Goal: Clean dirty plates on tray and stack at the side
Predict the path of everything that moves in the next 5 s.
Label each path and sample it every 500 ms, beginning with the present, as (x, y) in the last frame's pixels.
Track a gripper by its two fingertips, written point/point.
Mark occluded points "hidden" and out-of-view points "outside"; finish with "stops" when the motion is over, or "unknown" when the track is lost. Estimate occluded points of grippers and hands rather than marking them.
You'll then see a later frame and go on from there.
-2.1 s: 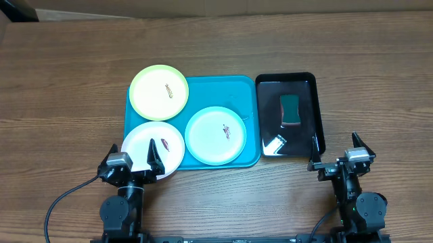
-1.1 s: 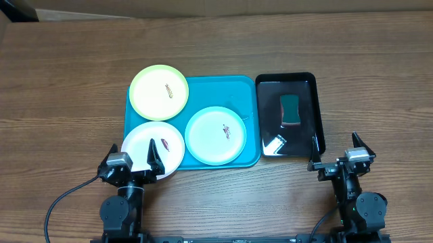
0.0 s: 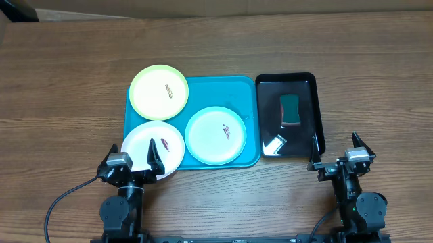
robot's left gripper: (117, 146)/(151, 141) (117, 146)/(151, 141) (117, 146)/(151, 141) (117, 146)/(151, 141) (117, 146)/(151, 141) (117, 146)/(151, 141) (117, 146)/(151, 141) (117, 146)/(151, 141) (113, 146)/(148, 140) (94, 151)/(130, 138) (119, 156)/(156, 154)

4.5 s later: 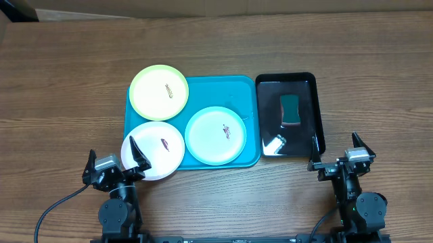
robot's left gripper: (94, 151)/(130, 138) (119, 156)/(156, 154) (115, 156)/(157, 153) (152, 146)/(174, 142) (165, 142)/(187, 138) (187, 144)/(208, 143) (189, 145)/(210, 144) (187, 144)/(209, 143) (185, 143)/(209, 142) (188, 140)/(213, 138) (186, 135)/(213, 134)

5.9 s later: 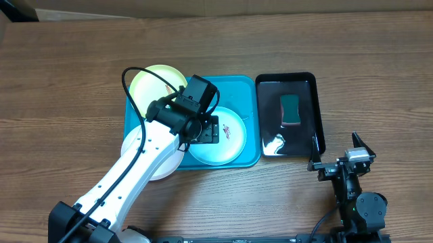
light blue plate: (215, 136) (215, 136) (215, 136) (215, 136) (215, 136) (215, 136) (215, 136) (216, 136) (216, 132) (218, 129) (221, 127)
robot's left gripper: (182, 134)/(212, 132) (181, 134)/(211, 132) (179, 133)/(210, 131) (169, 130)/(200, 126) (169, 127)/(199, 123) (178, 130)/(194, 127) (179, 133)/(193, 132) (184, 134)/(193, 134) (187, 133)/(189, 133) (188, 130)/(188, 130) (191, 130)/(191, 130)

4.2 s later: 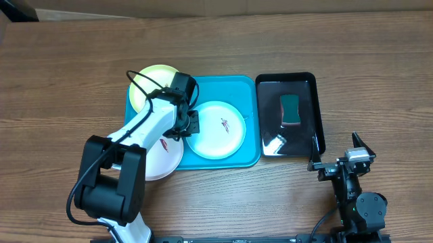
light blue plate: (216, 130) (219, 128) (221, 127) (221, 127) (221, 127) (221, 127) (221, 127) (221, 127) (222, 126) stops
robot's left gripper: (186, 132)/(186, 132) (190, 130)/(191, 130) (191, 129)/(191, 129) (191, 129)/(191, 129) (191, 129)/(191, 129) (191, 129)/(191, 129) (191, 129)/(192, 129) (191, 129)/(192, 129) (191, 129)/(192, 129) (192, 127)/(192, 127) (193, 125)/(193, 125)
robot's right gripper: (315, 138)/(353, 134) (315, 138)/(353, 134) (315, 138)/(353, 134) (315, 138)/(353, 134) (315, 138)/(353, 134) (315, 138)/(353, 134) (315, 138)/(353, 134) (315, 138)/(353, 134) (315, 138)/(353, 134) (315, 138)/(353, 134) (307, 142)/(341, 136)

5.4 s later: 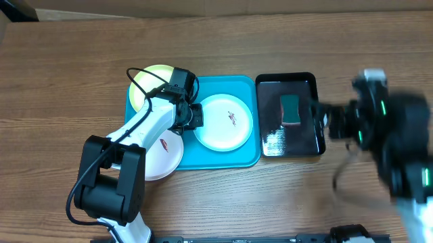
green sponge: (290, 110) (290, 110) (290, 110) (290, 110) (290, 111) (293, 105) (296, 100) (294, 106) (294, 107) (293, 110) (286, 110)
robot's right gripper: (310, 100)/(348, 100) (295, 94)/(319, 97) (286, 107)/(307, 109) (283, 114)/(302, 114) (284, 113)/(298, 113) (293, 113)/(294, 113) (296, 102)/(297, 102) (294, 109)/(295, 109) (296, 114)/(296, 114) (294, 114)/(295, 114) (289, 115)/(290, 115)

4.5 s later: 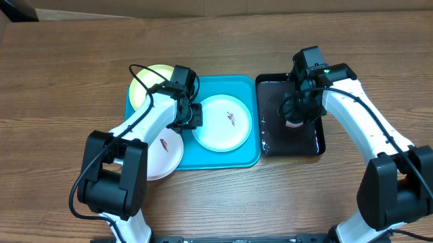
green sponge: (293, 110) (286, 110) (278, 111) (263, 85) (236, 102) (233, 117) (234, 119) (234, 122) (229, 123) (223, 120) (238, 117)
robot's right gripper: (294, 114)/(295, 114) (289, 115)/(290, 115) (279, 111)/(279, 111) (263, 89)/(264, 89) (240, 105)/(240, 105) (241, 112)/(241, 112) (242, 115)/(243, 115) (237, 119)/(237, 119) (228, 126)/(228, 125) (215, 134)/(215, 134) (265, 103)/(265, 103)

